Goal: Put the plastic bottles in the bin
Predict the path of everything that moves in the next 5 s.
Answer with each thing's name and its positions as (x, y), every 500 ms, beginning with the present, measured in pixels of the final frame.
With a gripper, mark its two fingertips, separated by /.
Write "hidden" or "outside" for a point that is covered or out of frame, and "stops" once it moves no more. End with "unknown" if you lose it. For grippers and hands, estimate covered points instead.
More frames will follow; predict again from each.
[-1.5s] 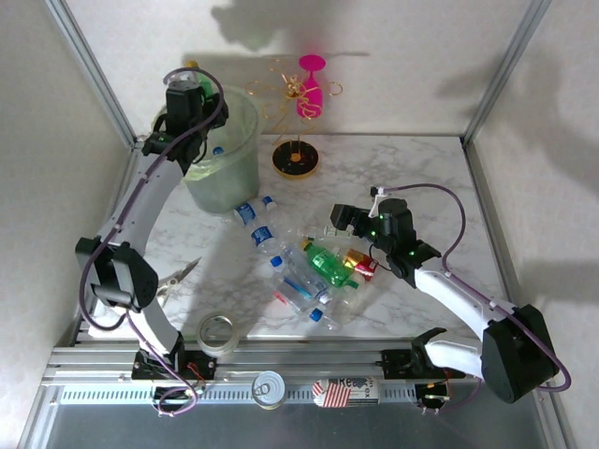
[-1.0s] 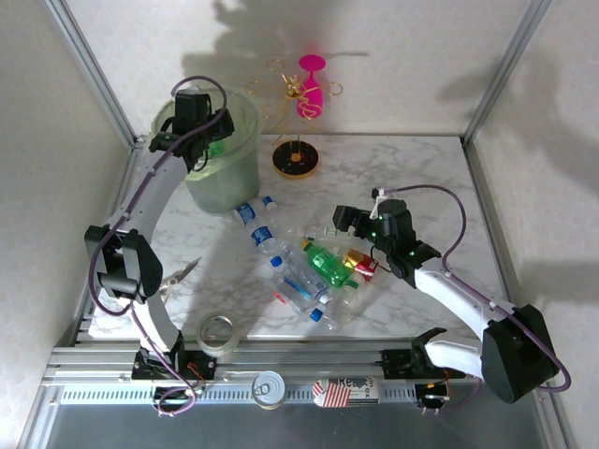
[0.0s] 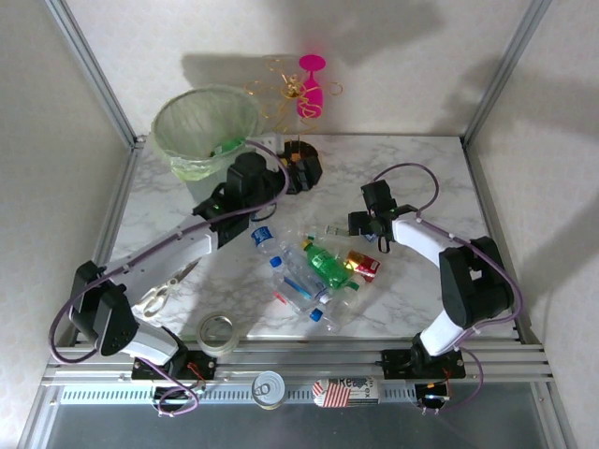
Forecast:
clear bottle with blue label: (367, 232) (363, 222) (358, 213) (354, 203) (349, 206) (329, 192) (286, 154) (244, 116) (207, 96) (195, 106) (210, 148)
robot's left gripper: (287, 161)/(317, 160) (296, 200)/(324, 196) (297, 196)/(325, 192) (317, 198)/(340, 201) (331, 209)/(353, 215) (345, 212)/(357, 215) (336, 204)/(347, 206) (271, 141)/(287, 142) (189, 98)/(207, 93) (194, 122)/(211, 118) (184, 124)/(219, 113)
robot's right gripper: (358, 225)/(388, 223) (362, 231)/(388, 229) (368, 223)/(388, 222) (341, 190)/(359, 191) (332, 186)/(344, 188) (334, 187)/(346, 189) (336, 175)/(358, 178) (347, 192)/(372, 199) (344, 204)/(368, 212) (345, 204)/(369, 212) (339, 212)/(364, 220)

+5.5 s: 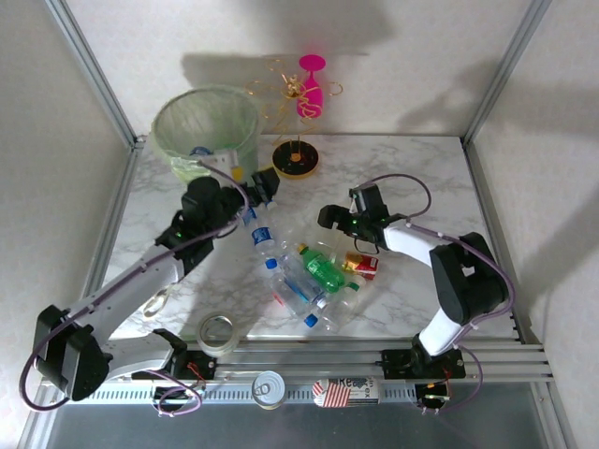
clear bottle with green neck label: (330, 234) (330, 234) (329, 223) (328, 200) (326, 186) (326, 186) (325, 188) (325, 188) (307, 179) (261, 154) (216, 129)
robot's left gripper: (242, 169)/(273, 167) (281, 195)/(309, 196) (286, 196)/(313, 196) (302, 205)/(326, 209) (313, 213)/(332, 216) (316, 216)/(333, 218) (321, 211)/(339, 215) (328, 205)/(338, 207) (315, 196)/(327, 197) (250, 120)/(269, 120) (187, 120)/(207, 114)
robot's right gripper: (323, 219)/(347, 227) (323, 222)/(342, 230) (325, 214)/(341, 221) (321, 191)/(335, 197) (318, 177)/(330, 181) (319, 178)/(330, 182) (320, 181)/(332, 185) (318, 182)/(329, 186) (325, 173)/(344, 178) (338, 172)/(362, 178) (344, 180)/(371, 188)

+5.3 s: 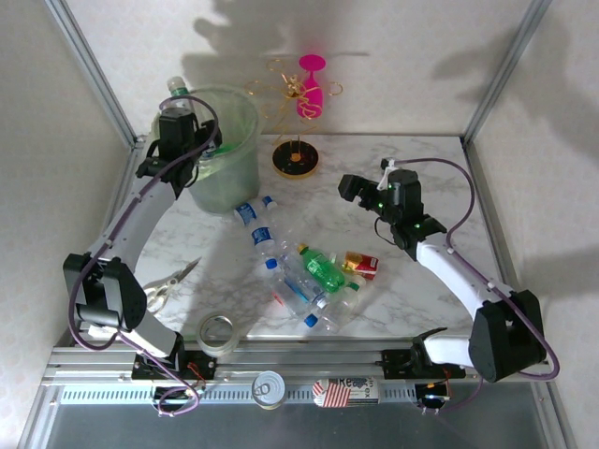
clear bottle with green neck label: (189, 114) (213, 147) stops
bottle with red and gold label: (356, 264) (356, 264) (356, 264) (356, 263) (356, 263) (349, 236) (343, 209) (337, 181) (327, 182) (321, 181) (315, 178)
robot's left gripper: (190, 133)/(211, 127) (190, 125)/(225, 115) (261, 168)/(291, 165) (290, 201)/(317, 199) (283, 199)/(312, 196) (272, 202)/(299, 196) (281, 200)/(307, 196) (297, 200)/(319, 202) (312, 203)/(332, 208) (326, 200)/(338, 204) (319, 197)/(330, 199)
robot's right gripper: (345, 180)/(371, 188) (346, 185)/(373, 193) (344, 223)/(374, 228) (339, 260)/(371, 256) (345, 262)/(377, 256) (350, 252)/(372, 249) (348, 229)/(365, 229) (324, 172)/(336, 175) (316, 173)/(324, 177) (317, 177)/(324, 181) (322, 166)/(340, 172)

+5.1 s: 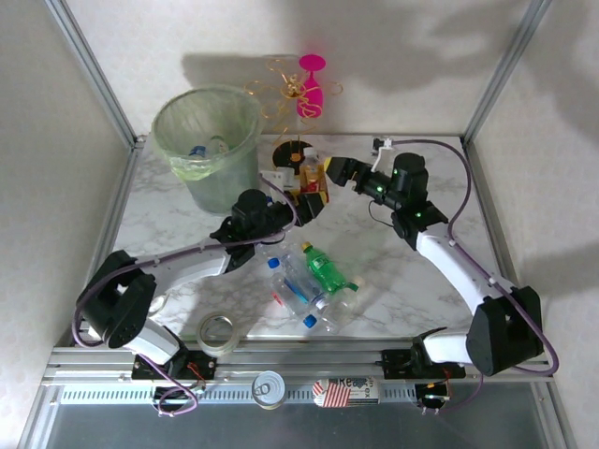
bottle with red and gold label: (314, 178) (246, 121) (209, 108) (215, 124) (234, 137) stops
green bottle with yellow cap: (325, 268) (325, 268) (325, 268) (325, 268) (325, 268) (327, 267) (329, 266) (330, 263) (341, 224) (343, 192) (340, 186)
robot's left gripper: (312, 192)/(324, 194) (249, 127)/(264, 124) (200, 118)/(217, 112) (195, 133)/(225, 121) (210, 127)/(239, 119) (264, 183)/(288, 180) (261, 189)/(286, 184) (263, 189)/(287, 184) (264, 187)/(288, 183) (306, 195)/(330, 202) (329, 201)/(352, 209)
robot's right gripper: (327, 162)/(346, 167) (330, 186)/(353, 192) (329, 197)/(351, 203) (322, 201)/(346, 205) (299, 224)/(323, 217) (302, 258)/(325, 245) (311, 266)/(332, 255) (315, 263)/(331, 254) (323, 217)/(341, 215) (327, 176)/(339, 180) (326, 172)/(336, 176)

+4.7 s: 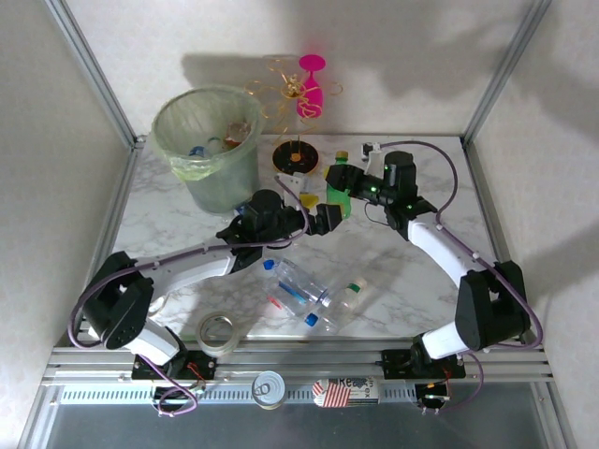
green bottle with yellow cap: (339, 186) (340, 186) (341, 186) (330, 183) (285, 140) (218, 106) (195, 113) (201, 143) (197, 150) stops
robot's left gripper: (319, 199)/(343, 207) (335, 202)/(354, 210) (342, 204)/(356, 209) (332, 202)/(347, 206) (292, 161)/(310, 164) (205, 115)/(227, 111) (192, 131)/(217, 123) (193, 124)/(227, 114) (262, 168)/(291, 170) (282, 205)/(310, 206) (280, 207)/(308, 208)
robot's right gripper: (325, 173)/(336, 177) (327, 176)/(337, 180) (328, 176)/(339, 179) (343, 165)/(358, 170) (344, 184)/(363, 193) (334, 192)/(355, 200) (333, 195)/(354, 203) (330, 198)/(353, 205) (334, 230)/(363, 238) (337, 280)/(367, 290) (329, 300)/(354, 311)

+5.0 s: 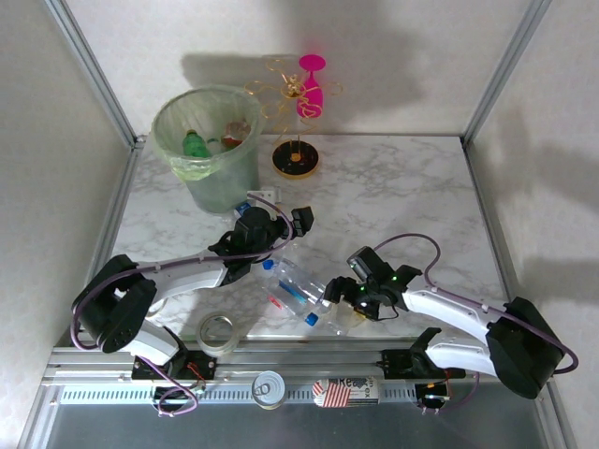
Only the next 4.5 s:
clear bottle with green neck label: (345, 308) (344, 299) (330, 252) (321, 207) (316, 200) (311, 193) (303, 187) (290, 184) (234, 115) (203, 106)
robot's left gripper: (280, 207)/(308, 208) (277, 206)/(306, 207) (273, 200)/(302, 200) (278, 203)/(305, 206) (288, 210)/(314, 217) (305, 206)/(322, 212) (307, 205)/(320, 211) (287, 203)/(302, 206) (241, 134)/(260, 133) (200, 125)/(220, 120)
robot's right gripper: (329, 300)/(354, 311) (331, 300)/(350, 309) (321, 245)/(339, 250) (309, 194)/(324, 197) (300, 189)/(315, 190) (297, 190)/(310, 190) (295, 190)/(312, 191) (319, 185)/(339, 189) (321, 191)/(343, 196) (325, 199)/(347, 204)

